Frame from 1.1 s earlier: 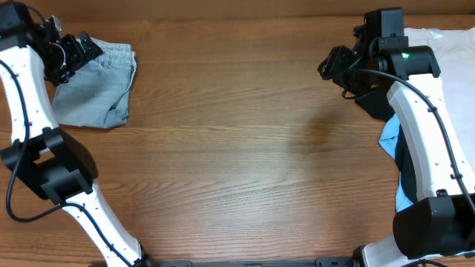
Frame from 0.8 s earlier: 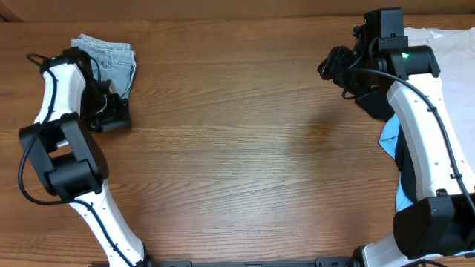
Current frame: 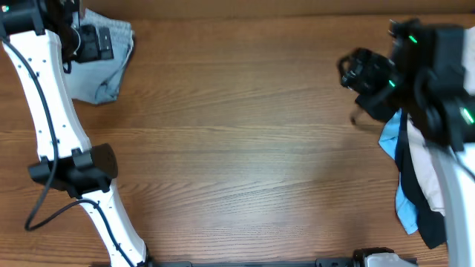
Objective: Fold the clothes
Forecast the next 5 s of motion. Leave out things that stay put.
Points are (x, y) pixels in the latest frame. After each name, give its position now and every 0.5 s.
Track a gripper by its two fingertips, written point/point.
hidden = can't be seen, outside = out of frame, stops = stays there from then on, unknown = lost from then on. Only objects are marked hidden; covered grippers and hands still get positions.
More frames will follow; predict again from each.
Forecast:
robot's left gripper: (72, 62)/(113, 55) (84, 37)/(126, 31) (85, 37)/(126, 31) (85, 37)/(126, 31) (85, 37)/(126, 31) (85, 37)/(126, 31) (103, 28)/(146, 27) (143, 21)/(192, 33) (144, 21)/(194, 34) (146, 45)/(193, 60) (138, 121)/(181, 132)
robot's right gripper: (339, 67)/(370, 79) (394, 159)/(444, 175) (390, 101)/(433, 118) (346, 151)/(383, 155) (342, 150)/(378, 152) stops

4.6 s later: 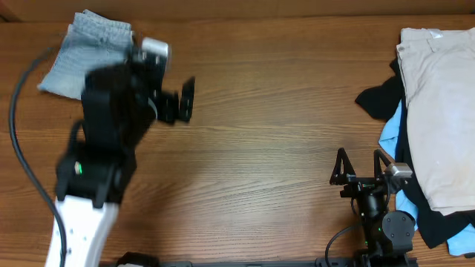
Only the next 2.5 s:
robot's left gripper: (147, 65)/(192, 80) (137, 132)/(180, 143) (131, 149)/(173, 156) (135, 154)/(175, 160) stops

